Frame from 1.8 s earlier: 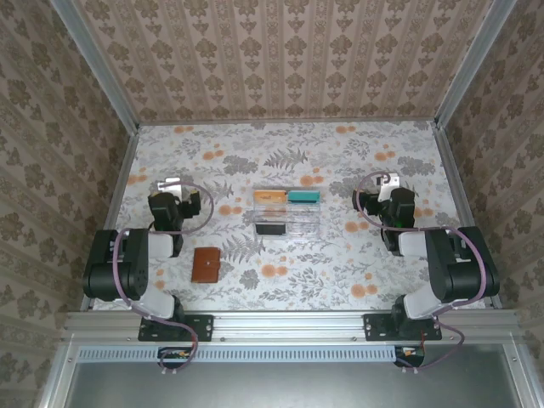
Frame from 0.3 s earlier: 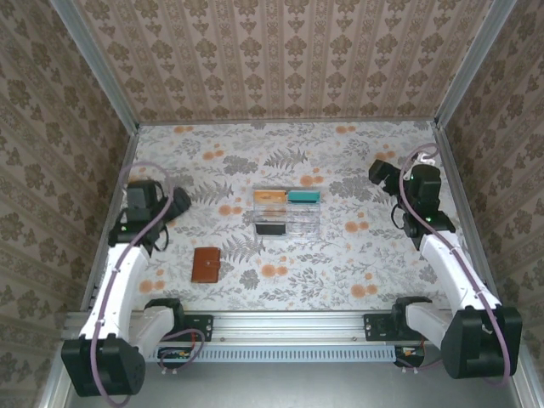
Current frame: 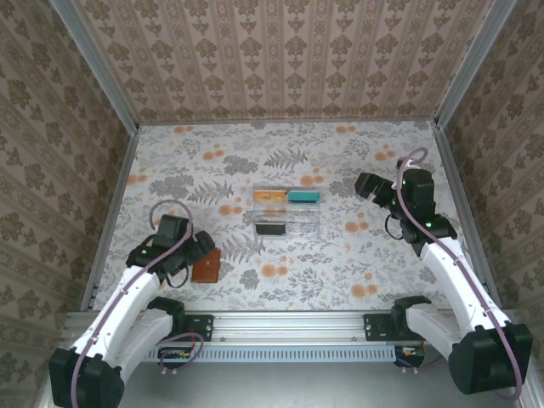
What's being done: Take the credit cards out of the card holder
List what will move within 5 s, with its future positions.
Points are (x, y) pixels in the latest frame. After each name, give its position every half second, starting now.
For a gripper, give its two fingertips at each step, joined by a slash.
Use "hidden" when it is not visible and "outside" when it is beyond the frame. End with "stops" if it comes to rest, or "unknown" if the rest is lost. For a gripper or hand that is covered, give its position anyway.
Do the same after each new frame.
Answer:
brown leather card holder: (206, 265) (209, 263) (231, 255) (233, 254) (233, 254) (233, 254) (231, 257) (229, 261) (228, 263) (239, 256) (251, 253)
robot's left gripper: (182, 259)/(206, 244) (199, 269)/(223, 257) (217, 264)/(241, 252) (174, 269)/(198, 248) (160, 277)/(184, 253) (159, 278)/(182, 252) (159, 277)/(182, 252) (193, 265)/(198, 260) (216, 259)/(216, 259) (206, 258)/(219, 247) (202, 259)/(221, 245)
robot's right gripper: (362, 178)/(388, 188) (329, 203)/(358, 204) (304, 219)/(334, 213) (264, 237)/(276, 229) (236, 250)/(244, 241) (228, 255)/(237, 243) (231, 254)/(234, 249) (230, 252)/(230, 252) (231, 250)/(231, 249) (246, 238)/(247, 238) (251, 232)/(252, 231)

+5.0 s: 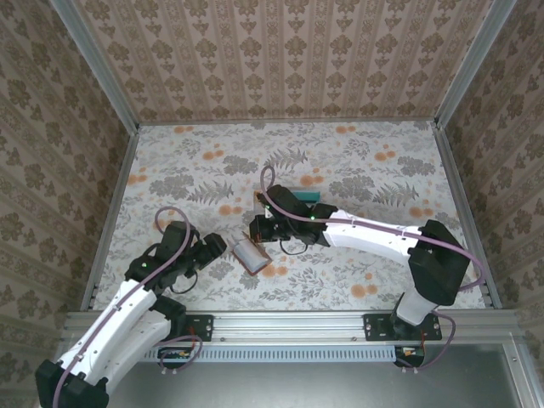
brown leather card holder: (252, 253) (268, 253) (281, 254) stops
robot's left gripper: (201, 259)/(221, 245) (204, 256)/(224, 243) (221, 246)/(240, 237) (256, 253)/(273, 249) (271, 255)/(287, 252) (291, 250)/(302, 249) (293, 251)/(301, 249) (273, 246)/(283, 244) (253, 248)/(265, 245) (259, 252)/(269, 249) (262, 257)/(273, 255)
robot's right gripper: (251, 232)/(252, 232) (297, 234)/(298, 234) (318, 245)/(319, 245) (323, 252)/(324, 252) (317, 250)/(322, 250) (320, 253)/(331, 255) (312, 255)/(319, 256) (294, 245)/(306, 248) (297, 253)/(308, 254) (300, 259)/(311, 259) (300, 259)/(311, 259)

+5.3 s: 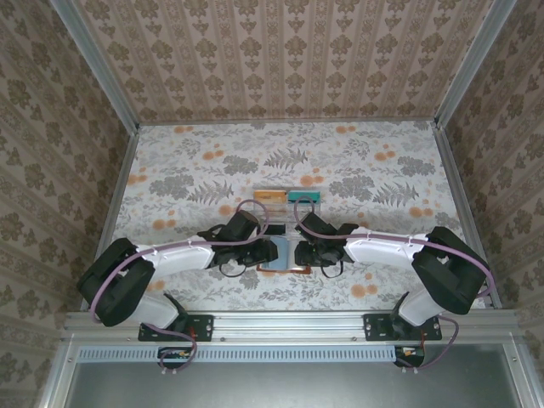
brown leather card holder: (284, 256) (284, 256) (284, 256) (284, 256) (284, 256) (284, 256) (287, 256) (293, 254) stops
robot's left gripper: (266, 258)/(276, 255) (267, 257)/(285, 253) (265, 254)/(290, 250) (265, 251)/(290, 248) (265, 254)/(289, 250) (267, 254)/(290, 251) (269, 254)/(293, 250) stops
robot's right gripper: (300, 259)/(311, 259) (299, 259)/(311, 259) (299, 259)/(311, 259) (299, 258)/(312, 259) (299, 258)/(312, 259) (299, 258)/(312, 259) (300, 257)/(316, 258) (313, 250)/(331, 253) (319, 262)/(324, 263) stops

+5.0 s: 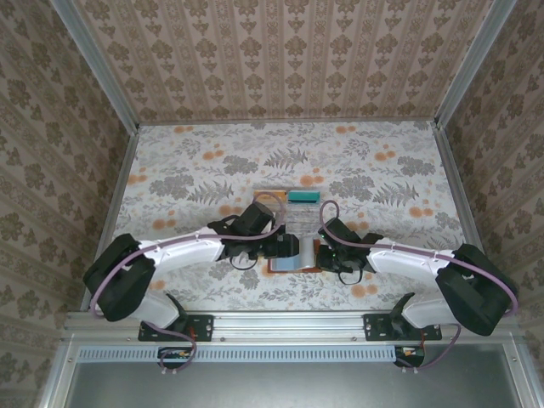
robot's left gripper: (271, 252)/(296, 250) (275, 254)/(299, 252) (278, 254)/(302, 252) (279, 254)/(303, 252) (279, 254)/(303, 252) (273, 254)/(298, 252) (270, 251)/(295, 248) (267, 251)/(283, 248) (275, 254)/(281, 253) stops
robot's right gripper: (319, 263)/(323, 263) (319, 263)/(323, 263) (319, 263)/(323, 264) (318, 262)/(326, 264) (315, 253)/(331, 257) (318, 259)/(326, 260) (314, 244)/(326, 245) (302, 245)/(306, 245) (295, 251)/(298, 252) stops

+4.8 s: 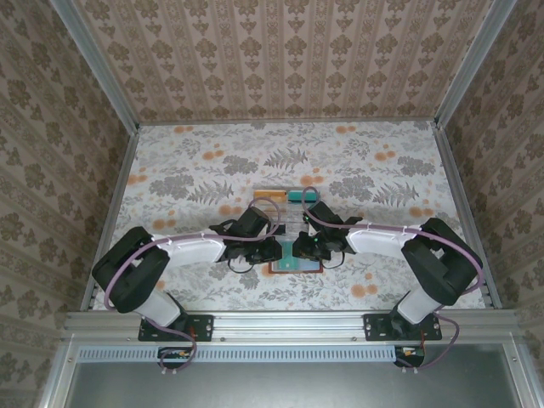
teal credit card: (288, 255) (291, 255) (293, 255) (294, 255) (295, 255) (304, 246) (314, 237) (308, 212) (300, 201) hidden hidden
robot's left gripper: (276, 256)/(280, 256) (276, 257)/(279, 256) (277, 257)/(278, 257) (278, 257)/(278, 257) (278, 257)/(278, 257) (276, 258)/(276, 258) (260, 237)/(279, 233) (237, 225)/(261, 217) (228, 218)/(251, 209) (223, 216)/(245, 206) (222, 216)/(244, 205)
robot's right gripper: (294, 254)/(299, 256) (296, 255)/(297, 255) (300, 254)/(303, 255) (298, 255)/(301, 256) (304, 254)/(304, 255) (318, 252)/(319, 252) (319, 233)/(319, 233) (313, 210)/(313, 210) (306, 200)/(306, 199) stops

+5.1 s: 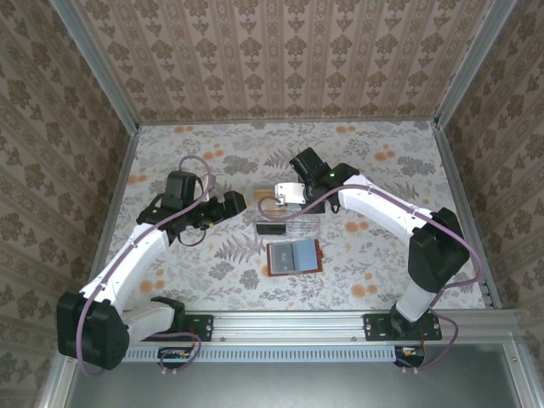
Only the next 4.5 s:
robot's left gripper: (222, 216)/(244, 205) (222, 215)/(244, 205) (222, 214)/(243, 204) (220, 216)/(242, 206) (221, 222)/(242, 211) (253, 238)/(263, 233) (269, 248)/(277, 245) (270, 256)/(277, 253) stops
robot's right gripper: (304, 198)/(304, 198) (304, 199)/(305, 190) (303, 196)/(305, 182) (302, 192)/(305, 179) (304, 190)/(312, 177) (311, 216)/(315, 214) (313, 250)/(317, 249) (308, 262)/(313, 261) (306, 264)/(311, 262) (311, 259)/(322, 257)

